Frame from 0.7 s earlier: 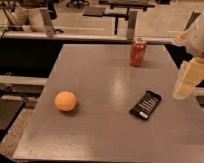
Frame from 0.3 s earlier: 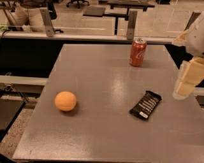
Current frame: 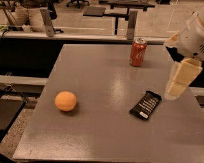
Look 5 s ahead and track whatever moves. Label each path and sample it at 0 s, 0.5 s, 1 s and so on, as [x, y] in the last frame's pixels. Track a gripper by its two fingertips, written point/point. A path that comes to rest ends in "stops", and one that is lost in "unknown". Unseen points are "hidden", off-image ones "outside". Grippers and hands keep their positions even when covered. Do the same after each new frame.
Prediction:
orange: [66, 101] [66, 101] [66, 101] [66, 101] [66, 101] [66, 101] [66, 101] [66, 101] [68, 101] [75, 96] [98, 84]
robot gripper with yellow fingers: [170, 98]/[165, 44] [143, 101]/[140, 50] [121, 105]/[120, 57] [101, 110]/[105, 63] [85, 115]/[92, 69] [75, 118]/[83, 74] [66, 124]/[76, 81] [61, 125]/[71, 87] [64, 117]/[70, 92] [71, 106]/[75, 90] [93, 93]/[96, 78]

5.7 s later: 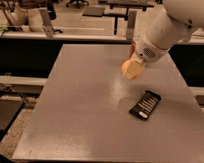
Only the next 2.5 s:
orange: [132, 69] [141, 64] [145, 62] [145, 63] [146, 65] [146, 66]
robot gripper with yellow fingers: [127, 77]/[128, 63] [136, 71]/[137, 59] [139, 67]/[141, 56] [140, 68]/[141, 58] [140, 70]/[142, 59] [141, 70]/[142, 60]

